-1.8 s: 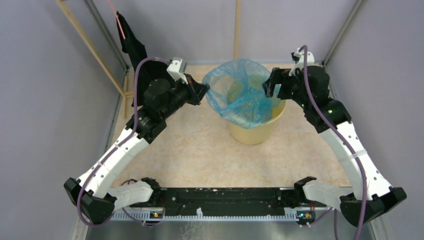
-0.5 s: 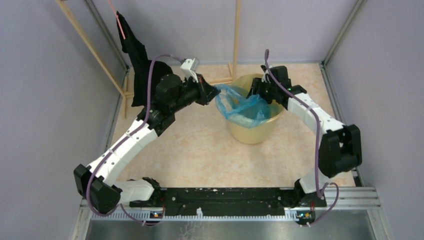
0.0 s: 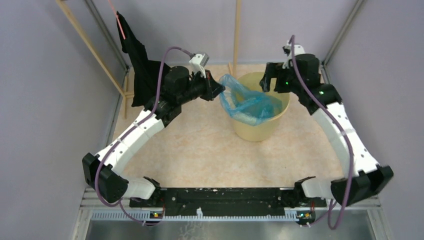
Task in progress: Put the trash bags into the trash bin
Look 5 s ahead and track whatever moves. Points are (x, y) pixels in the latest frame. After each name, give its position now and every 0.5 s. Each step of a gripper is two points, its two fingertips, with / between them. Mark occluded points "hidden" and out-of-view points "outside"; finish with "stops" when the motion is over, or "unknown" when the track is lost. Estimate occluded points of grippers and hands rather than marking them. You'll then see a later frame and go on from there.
blue plastic trash bag: (249, 103) (248, 103) (250, 101) (252, 98) (255, 95) (256, 89) (256, 93) (255, 96) stops
robot's left gripper: (225, 87)/(225, 87) (224, 87)/(224, 87) (224, 87)/(224, 87) (221, 83)/(233, 87) (221, 83)/(231, 86) (229, 74)/(232, 75) (229, 78)/(233, 79) (228, 99)/(230, 99) (228, 103)/(232, 103) (229, 110)/(231, 109) (229, 111)/(231, 110)
robot's right gripper: (261, 82)/(280, 81) (252, 95)/(266, 86) (258, 84)/(258, 84) (271, 68)/(271, 68) (273, 56)/(273, 56) (283, 53)/(283, 53) (285, 72)/(285, 72) (283, 83)/(283, 83) (290, 68)/(304, 71) (249, 86)/(264, 87) (254, 96)/(255, 95)

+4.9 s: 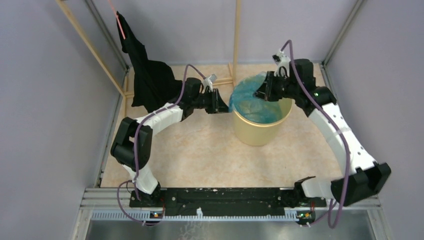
robot's left gripper: (229, 111)/(231, 110) (229, 110)/(230, 110) (229, 110)/(231, 110) (228, 108)/(230, 108) (221, 107)/(226, 107) (249, 104)/(255, 116) (253, 115)/(256, 120) (247, 119)/(250, 123) (248, 118)/(251, 122) (233, 111)/(244, 121) (212, 104)/(226, 108)
robot's right gripper: (253, 94)/(254, 94) (254, 127)/(256, 126) (262, 100)/(279, 95) (250, 93)/(255, 92) (253, 114)/(256, 113) (251, 127)/(254, 124) (254, 132)/(258, 130) (263, 102)/(278, 100) (243, 101)/(256, 98) (272, 112)/(272, 112) (281, 121)/(281, 121)

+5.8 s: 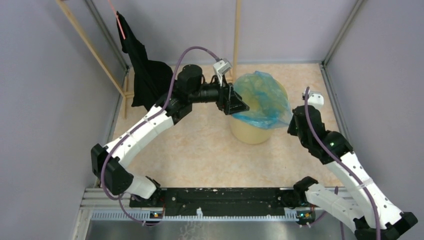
robot's left gripper: (242, 98)/(249, 107) (254, 107)/(261, 116) (259, 114)/(262, 117) (261, 121)/(261, 121) (252, 142)/(252, 142) (249, 135)/(249, 135) (247, 137)/(247, 137) (247, 138)/(247, 138) (248, 138)/(248, 138) (248, 139)/(248, 139) (245, 142)/(245, 142)
robot's right gripper: (293, 122)/(293, 122) (282, 121)/(282, 121) (281, 121)/(281, 121) (280, 121)/(280, 121) (279, 120)/(286, 122) (280, 94)/(301, 92) (263, 91)/(282, 84) (281, 78)/(281, 78) (275, 81)/(275, 81) (277, 92)/(277, 92) (278, 96)/(279, 96)

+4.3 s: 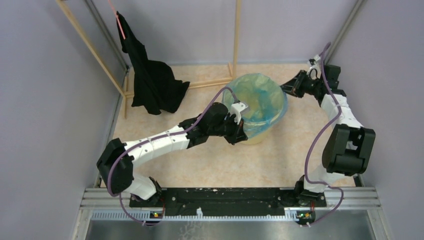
robot's left gripper: (248, 138)/(248, 138) (247, 139)/(247, 139) (243, 141)/(244, 142) (214, 119)/(224, 126) (207, 106)/(213, 105) (219, 119)/(222, 116) (226, 121)/(228, 118) (229, 117)/(229, 117) (228, 120)/(228, 120) (220, 125)/(224, 123) (203, 98)/(215, 99)
robot's right gripper: (277, 88)/(278, 88) (281, 92)/(281, 93) (277, 99)/(279, 99) (281, 98)/(292, 102) (289, 102)/(301, 105) (275, 122)/(280, 123) (274, 123)/(274, 123) (274, 127)/(274, 127) (273, 130)/(273, 130) (280, 123)/(286, 126) (276, 75)/(291, 78)

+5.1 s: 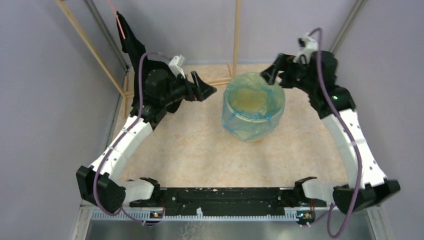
blue plastic trash bag: (254, 107) (253, 107) (252, 106) (251, 105) (252, 106) (251, 107) (256, 107) (269, 106) (289, 105) (300, 105) (313, 104)
yellow trash bin: (254, 107) (254, 107) (253, 106) (252, 105) (252, 106) (252, 107) (257, 107) (270, 107) (290, 106) (301, 106) (313, 107)
robot's left gripper: (203, 88)/(216, 89) (203, 70)/(217, 75) (201, 76)/(216, 82) (202, 76)/(216, 82) (202, 78)/(217, 83) (203, 78)/(217, 84) (203, 78)/(218, 84) (205, 79)/(218, 85) (206, 80)/(219, 85) (208, 81)/(222, 87) (210, 82)/(223, 88)
robot's right gripper: (262, 73)/(278, 75) (242, 107)/(260, 104) (238, 120)/(255, 116) (240, 112)/(257, 107) (240, 118)/(257, 113) (238, 128)/(255, 124) (240, 129)/(256, 125) (264, 125)/(282, 125) (277, 123)/(295, 125) (294, 121)/(311, 127) (297, 109)/(315, 117)

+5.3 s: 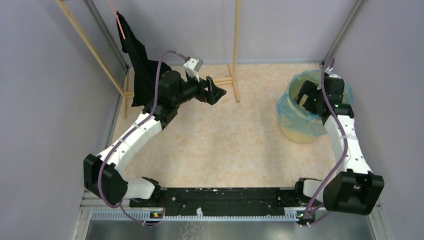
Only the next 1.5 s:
robot's right gripper: (295, 100)/(313, 108) (287, 98)/(303, 107) (298, 101)/(316, 108) (305, 93)/(328, 100)

